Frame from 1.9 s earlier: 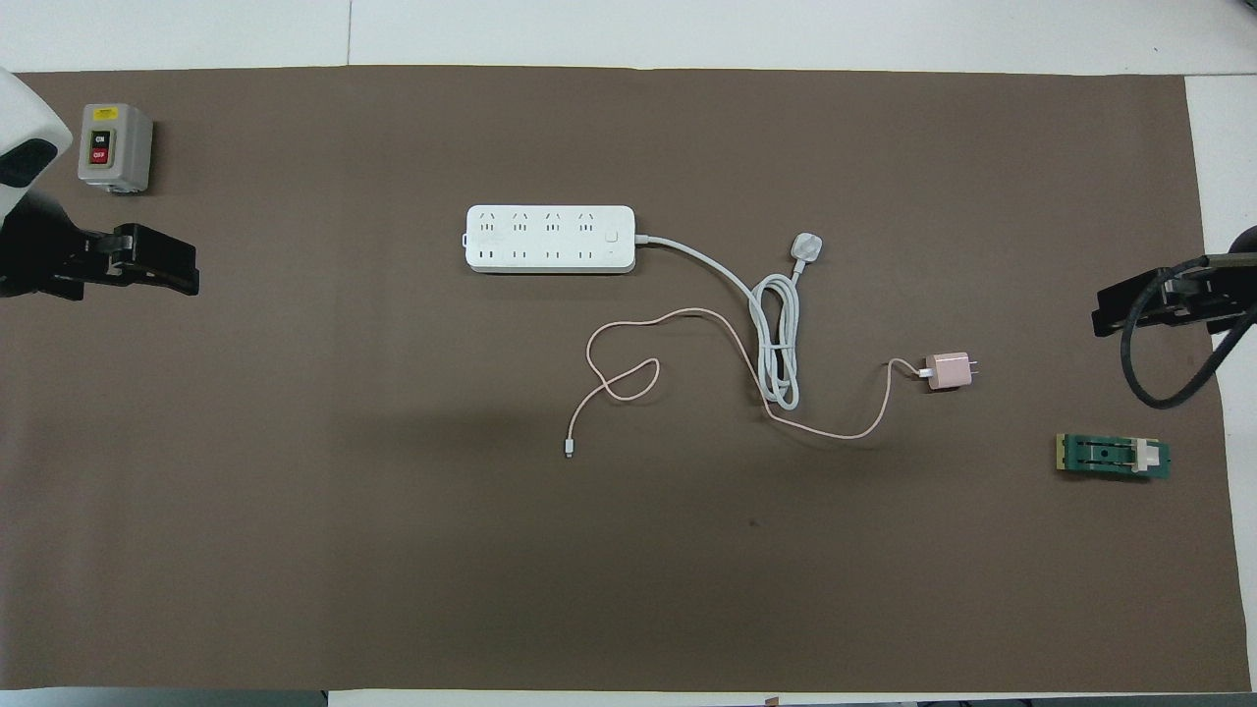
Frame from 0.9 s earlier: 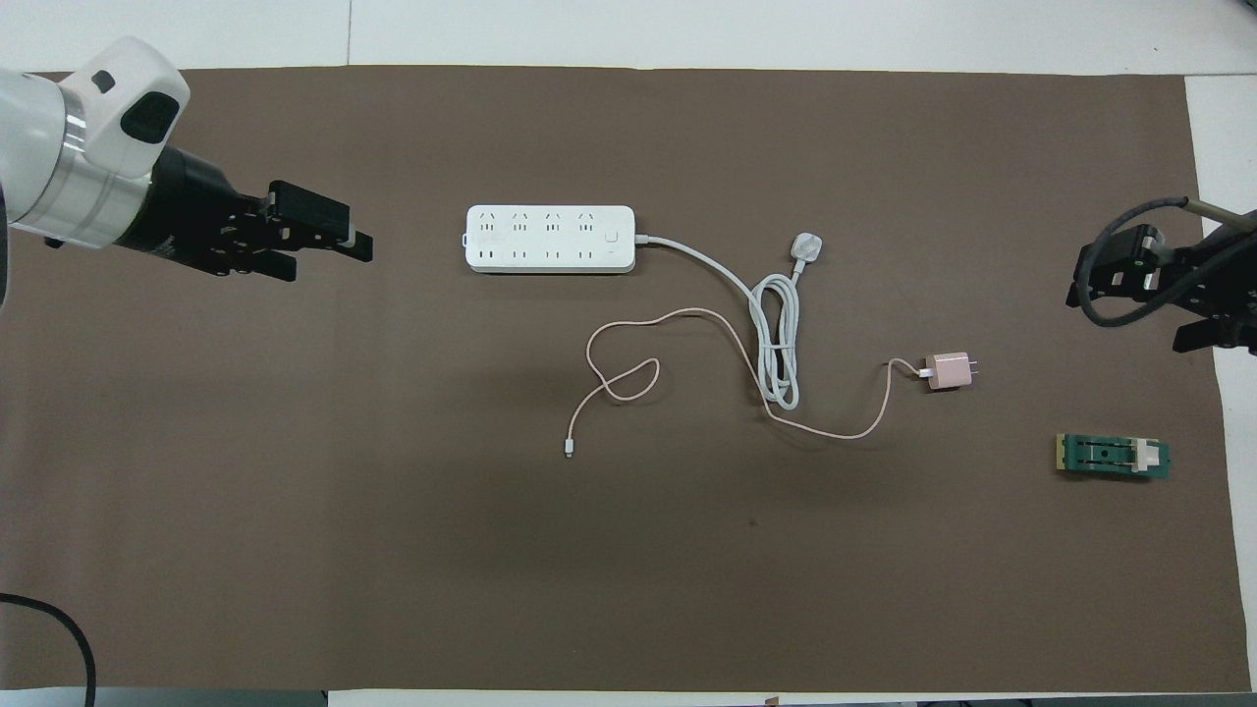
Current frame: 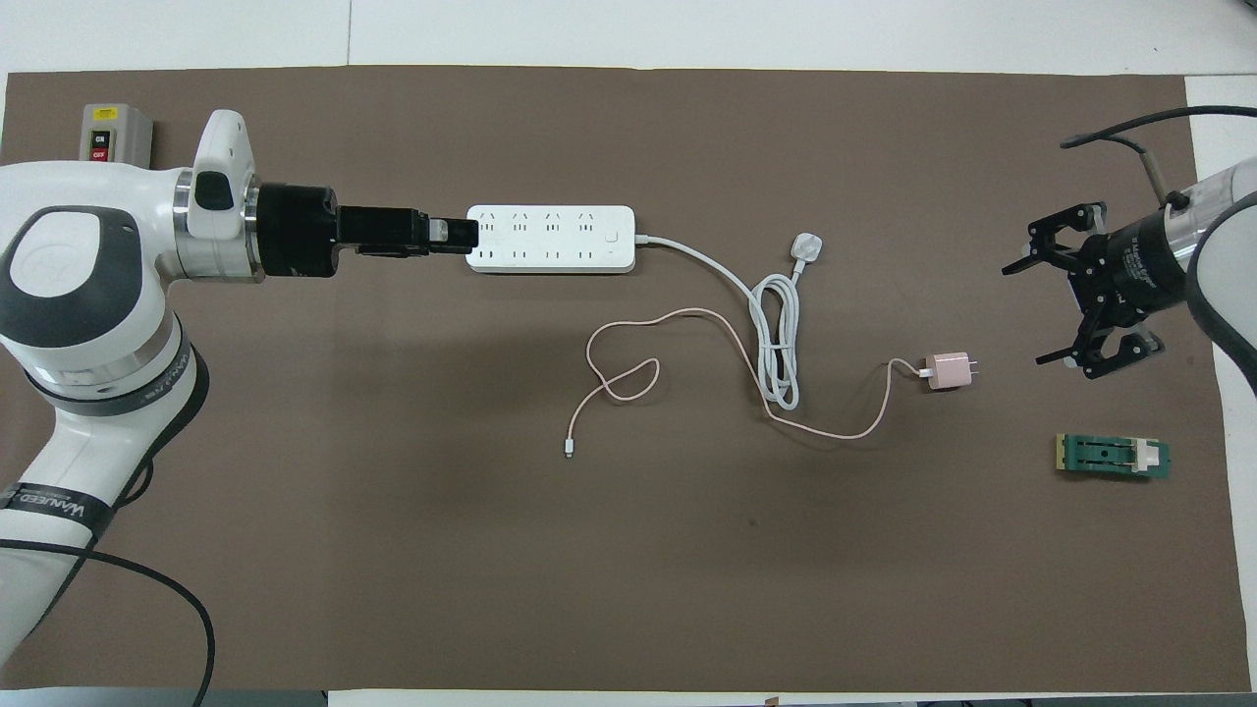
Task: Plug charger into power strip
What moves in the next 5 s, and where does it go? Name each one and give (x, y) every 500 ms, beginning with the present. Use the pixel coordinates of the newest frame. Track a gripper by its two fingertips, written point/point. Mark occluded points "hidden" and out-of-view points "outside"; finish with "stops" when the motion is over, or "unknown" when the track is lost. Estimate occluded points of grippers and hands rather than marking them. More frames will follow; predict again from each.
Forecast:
pink charger with cable: (949, 371) (949, 371) (949, 371) (949, 371) (949, 371) (949, 371) (925, 340) (879, 313) (778, 309) (706, 310) (662, 319)
robot's left gripper: (475, 233)/(470, 240) (496, 274)/(504, 282) (558, 297)/(564, 319) (586, 300)/(591, 324) (597, 303)/(601, 326) (598, 299)/(603, 323) (597, 296)/(601, 320) (596, 291)/(601, 316) (594, 286)/(600, 311) (595, 276)/(599, 302) (607, 271)/(607, 296)
robot's right gripper: (1041, 355)/(1010, 274) (971, 377)/(964, 303) (970, 395)/(959, 326) (969, 400)/(953, 333) (968, 399)/(951, 333) (959, 393)/(947, 345) (945, 366)/(938, 333) (884, 330)/(880, 293) (777, 330)/(775, 291) (709, 327)/(709, 286) (665, 343)/(663, 302)

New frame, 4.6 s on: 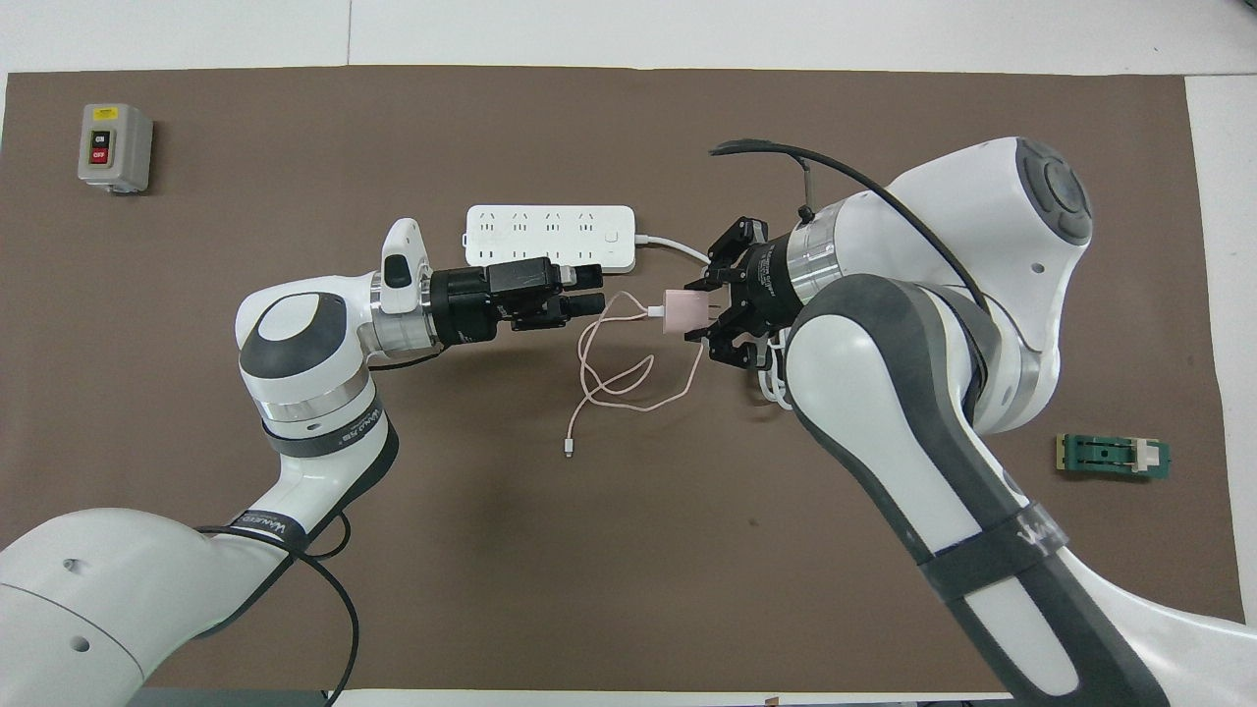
pink charger with cable: (687, 310) (653, 320) (646, 297) (645, 295) (646, 295) (646, 295) (647, 295) (648, 294) (645, 289) (629, 269) (601, 248)
robot's left gripper: (599, 272)/(601, 298) (608, 272)/(608, 296) (625, 286)/(618, 304) (641, 294)/(631, 310) (639, 294)/(629, 310) (630, 285)/(622, 301) (630, 284)/(624, 300) (643, 288)/(641, 293) (643, 286)/(641, 291) (625, 267)/(624, 272) (595, 242)/(594, 248)
robot's right gripper: (693, 333)/(693, 292) (661, 343)/(660, 302) (654, 319)/(652, 279) (651, 314)/(650, 274) (653, 314)/(651, 274) (654, 314)/(653, 274) (655, 314)/(653, 274) (656, 313)/(656, 274) (656, 313)/(656, 271) (668, 326)/(667, 246) (779, 314)/(757, 235)

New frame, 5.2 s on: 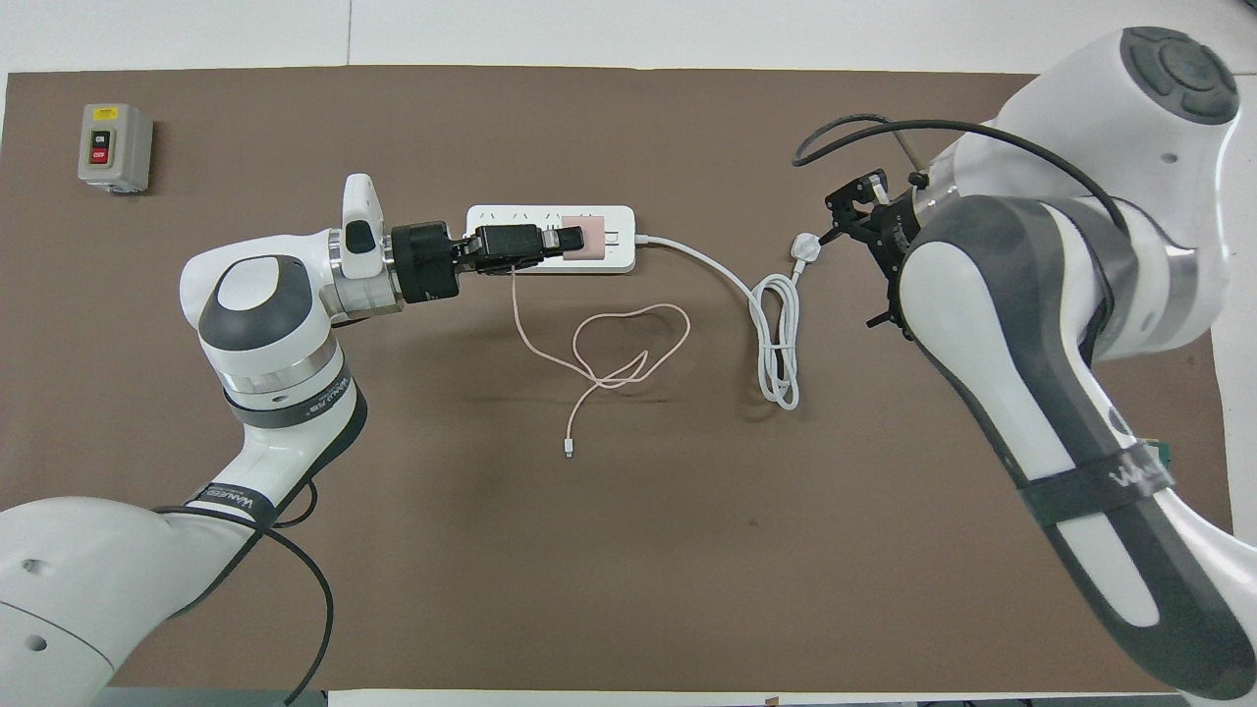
pink charger with cable: (583, 238) (539, 212) (429, 244) (309, 285) (283, 291) (266, 290) (215, 283) (219, 274) (273, 244) (372, 237) (428, 235)
robot's left gripper: (577, 232)/(574, 238) (536, 208)/(525, 213) (429, 241)/(409, 245) (313, 273)/(286, 282) (286, 280)/(257, 291) (275, 276)/(246, 290) (222, 264)/(195, 287) (208, 264)/(184, 290) (272, 218)/(261, 247) (368, 219)/(364, 247) (419, 216)/(417, 242)
robot's right gripper: (870, 316)/(828, 242) (1029, 321)/(949, 265) (1102, 352)/(1005, 314) (1121, 347)/(1022, 316) (1146, 336)/(1043, 311) (1165, 343)/(1060, 318) (1235, 347)/(1128, 326) (1238, 336)/(1131, 323) (1235, 336)/(1128, 324) stops

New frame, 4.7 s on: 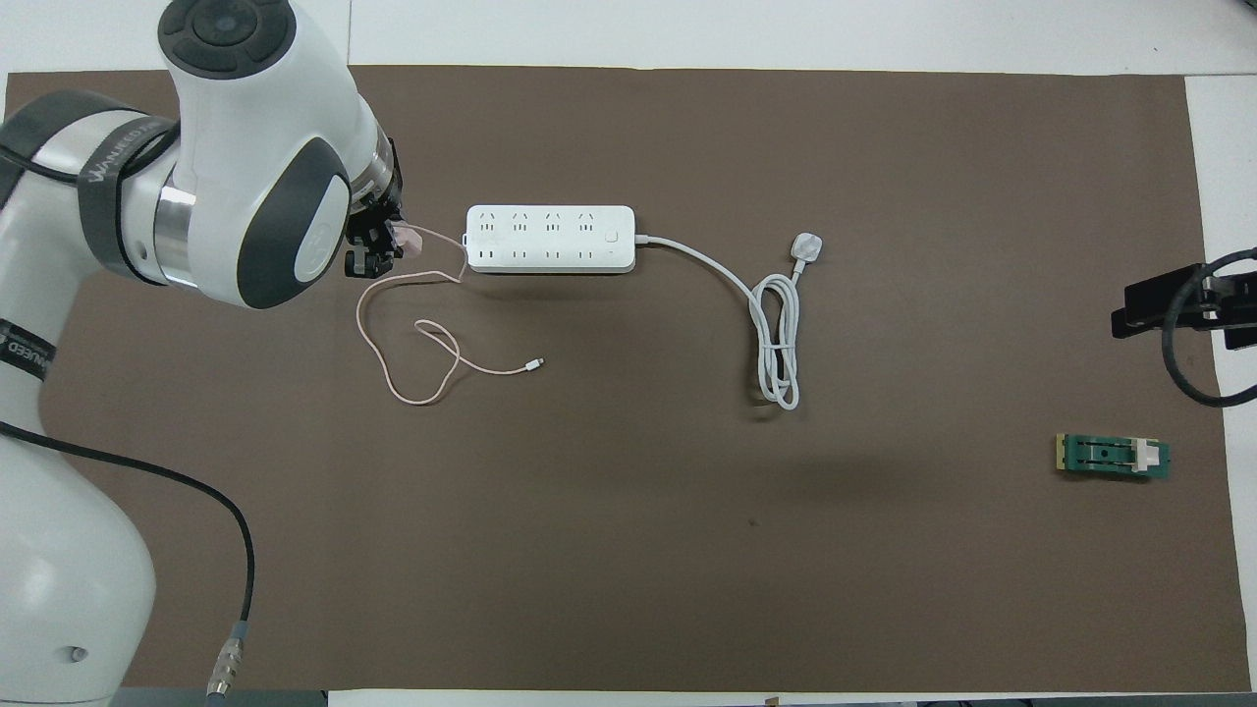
pink charger with cable: (401, 240) (445, 232) (464, 238) (475, 238) (483, 238) hidden hidden hidden hidden hidden hidden
robot's left gripper: (393, 224)/(390, 251) (439, 213)/(437, 239) (454, 219)/(453, 244) (470, 218)/(469, 243) (481, 219)/(480, 243) (479, 221)/(477, 245) (480, 228)/(478, 252) stops

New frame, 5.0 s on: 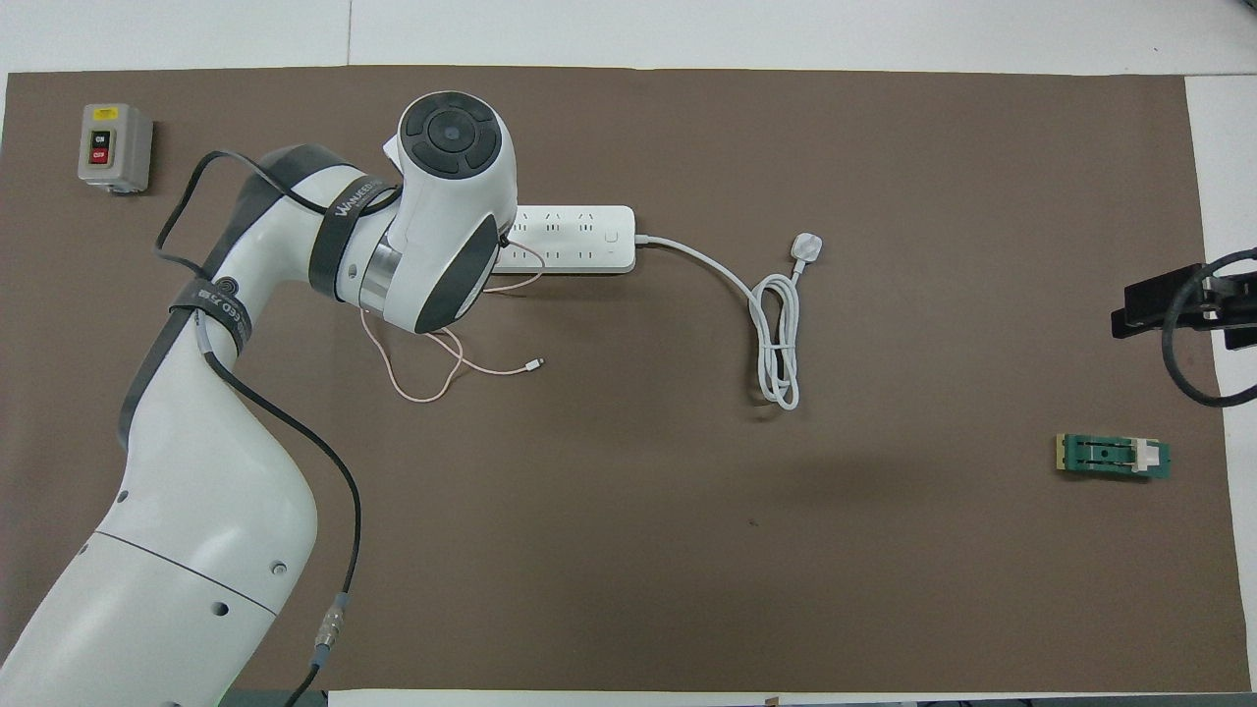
robot's left gripper: (481, 236)/(479, 259) (483, 237)/(480, 261) (483, 237)/(480, 261) (489, 225)/(483, 263) (422, 168)/(403, 245) (257, 139)/(195, 211) (57, 188)/outside (29, 273)/outside (121, 292)/(8, 303) (175, 311)/(68, 317) (190, 322)/(83, 326)

